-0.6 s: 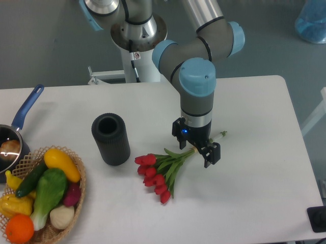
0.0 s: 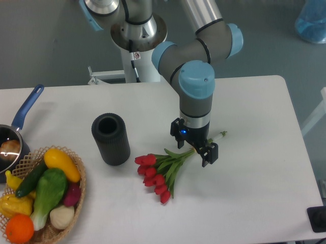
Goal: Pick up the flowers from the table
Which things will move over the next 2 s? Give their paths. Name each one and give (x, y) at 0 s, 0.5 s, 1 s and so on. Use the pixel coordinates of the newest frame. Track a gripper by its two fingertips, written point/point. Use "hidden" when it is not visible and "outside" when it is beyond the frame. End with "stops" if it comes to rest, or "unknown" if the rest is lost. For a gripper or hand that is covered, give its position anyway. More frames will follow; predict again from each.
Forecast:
gripper: (203, 164)/(181, 147) (205, 160)/(183, 144) (196, 163)/(176, 146) (183, 170)/(165, 152) (177, 167)/(171, 162)

